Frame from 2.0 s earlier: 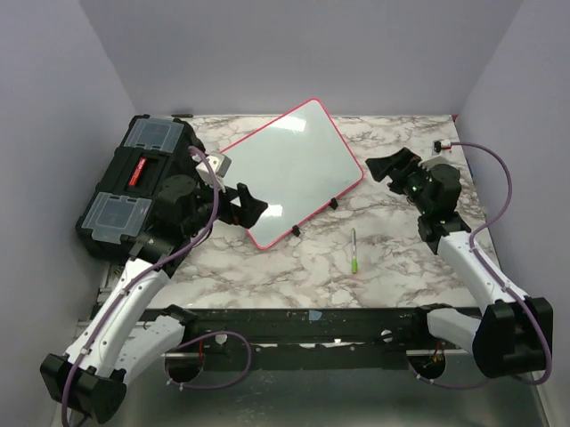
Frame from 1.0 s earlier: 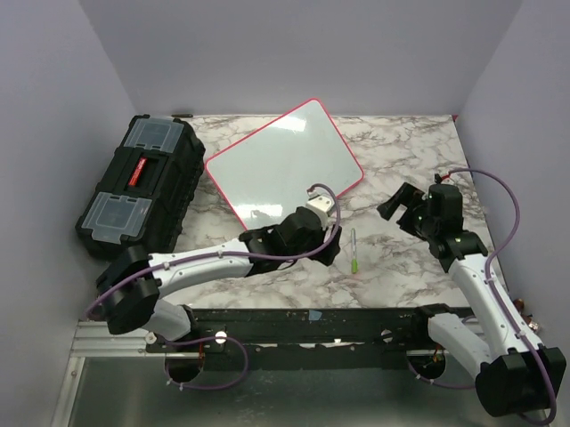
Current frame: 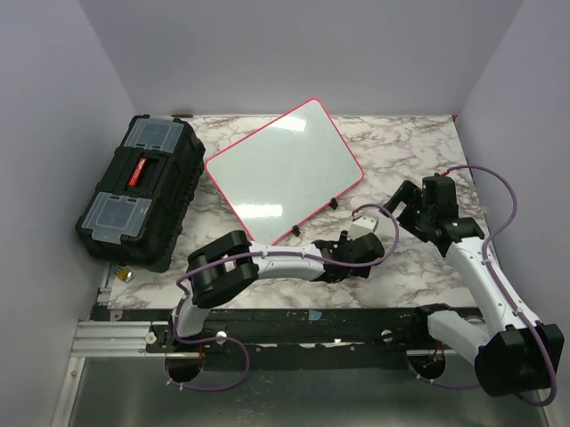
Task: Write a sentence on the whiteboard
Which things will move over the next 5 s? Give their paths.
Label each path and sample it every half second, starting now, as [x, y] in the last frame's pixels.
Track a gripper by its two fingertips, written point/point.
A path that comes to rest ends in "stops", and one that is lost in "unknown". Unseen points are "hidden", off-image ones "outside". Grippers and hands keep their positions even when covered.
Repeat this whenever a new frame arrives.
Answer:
robot's left gripper: [352, 260]/[366, 265] [352, 262]/[362, 265] [351, 265]/[352, 265] [345, 254]/[346, 255] [334, 241]/[335, 242] [328, 235]/[328, 236] [322, 236]/[323, 237] [322, 236]/[322, 237] [321, 237]/[322, 238] stops
robot's right gripper: [383, 209]/[408, 226] [381, 210]/[406, 227] [374, 210]/[397, 226] [357, 210]/[377, 224] [345, 207]/[355, 217] [342, 213]/[346, 219] [336, 220]/[338, 224] [333, 224]/[334, 226] [332, 226]/[333, 227] [330, 229]/[330, 231] [328, 232]/[328, 232]

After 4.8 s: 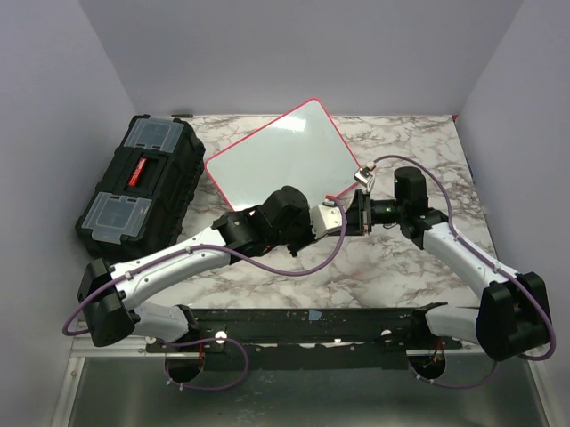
robot's left gripper: [317, 239]/[318, 240] [315, 235]/[317, 242] [288, 212]/[298, 232] [301, 223]/[306, 242] [309, 224]/[313, 235] [315, 225]/[316, 227] [315, 225]/[316, 227] [314, 227]/[315, 229] [313, 227]/[314, 230] [307, 224]/[308, 226] [308, 223]/[309, 226]
robot's right gripper: [328, 231]/[329, 233] [327, 231]/[328, 232] [327, 222]/[327, 222] [328, 217]/[328, 217] stops

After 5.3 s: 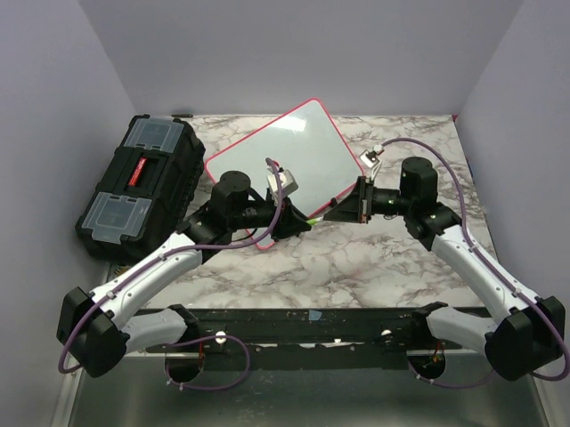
white marker: [325, 218] [339, 207] [354, 197] [369, 188] [379, 187] [388, 185] [388, 185] [387, 185] [383, 185] stops
green marker cap: [308, 222] hidden hidden [334, 250] hidden hidden [346, 266] stops
robot's left gripper: [308, 221]/[309, 224] [282, 222]/[284, 223] [304, 238]/[306, 240] [339, 254]/[340, 256] [343, 257]/[348, 261] [340, 249]/[353, 262] [321, 202]/[338, 221] [268, 135]/[292, 151] [253, 112]/[273, 119] [251, 124]/[266, 127] [255, 132]/[269, 135]
robot's right gripper: [327, 215]/[328, 215] [344, 202]/[345, 202] [360, 186]/[362, 187] [375, 185]/[377, 185] [388, 181]/[390, 182] [389, 181]/[391, 182] [389, 181]/[391, 182] [385, 180]/[387, 181] [382, 181]/[384, 182] stops

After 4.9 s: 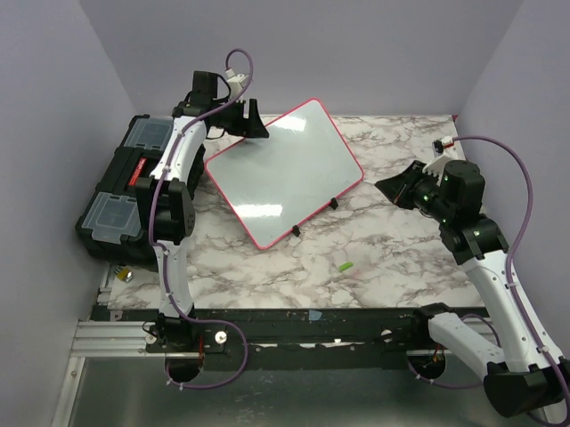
red-framed whiteboard: [285, 173] [291, 178] [294, 181] [294, 181] [295, 181] [295, 181] [295, 181] [297, 180] stops
white marker: [380, 185] [380, 186] [378, 186] [376, 187] [373, 188] [372, 187] [369, 187] [357, 188] [313, 197] [281, 197] [276, 191]
robot's left gripper: [255, 132]/[268, 134] [266, 143]/[278, 147] [273, 157]/[284, 161] [263, 148]/[272, 150] [259, 154]/[267, 154] [259, 157]/[264, 156] [264, 159]/[264, 159] [270, 157]/[270, 157] [272, 157]/[273, 157] stops
robot's right gripper: [379, 183]/[381, 183] [379, 184]/[381, 184] [377, 185]/[379, 185] [375, 185]/[377, 186] [373, 186]/[374, 187] [372, 185]/[374, 186] [369, 185]/[371, 186] [358, 186]/[359, 186] [312, 195]/[313, 195] [278, 194]/[280, 193] [274, 187]/[275, 186]

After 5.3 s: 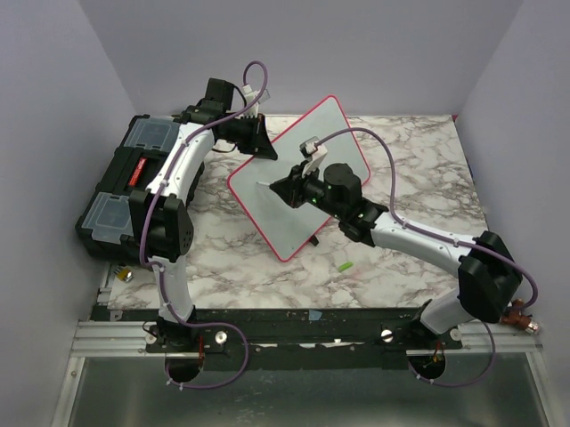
white marker: [273, 187] [270, 188] [270, 193] [273, 200] [277, 194] [280, 192] [272, 177] [270, 176] [276, 185] [282, 192] [279, 189]
robot's right gripper: [272, 184]/[273, 183] [269, 184]/[270, 183] [266, 189]/[268, 188] [271, 198]/[273, 197] [276, 191]/[278, 189] [278, 189]/[280, 188] [269, 173]/[271, 172] [267, 169]/[269, 168] [275, 182]/[277, 181] [280, 191]/[282, 190] [277, 187]/[279, 186]

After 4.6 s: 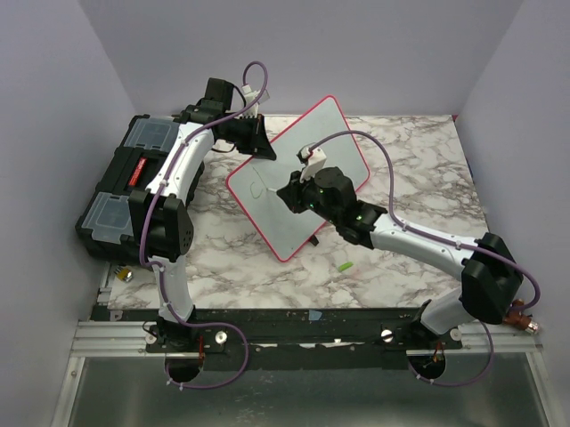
white marker: [282, 193] [277, 187] [273, 179] [277, 177] [283, 183] [289, 189] [288, 183] [286, 178] [285, 178] [284, 174] [284, 172]
robot's right gripper: [280, 190]/[281, 189] [276, 185]/[278, 184] [271, 174]/[273, 173] [275, 170]/[277, 169] [280, 179]/[282, 178] [285, 187]/[288, 186] [286, 180]/[288, 179] [282, 176]/[284, 175] [284, 174]/[287, 173] [284, 168]/[287, 168] [281, 169]/[283, 168]

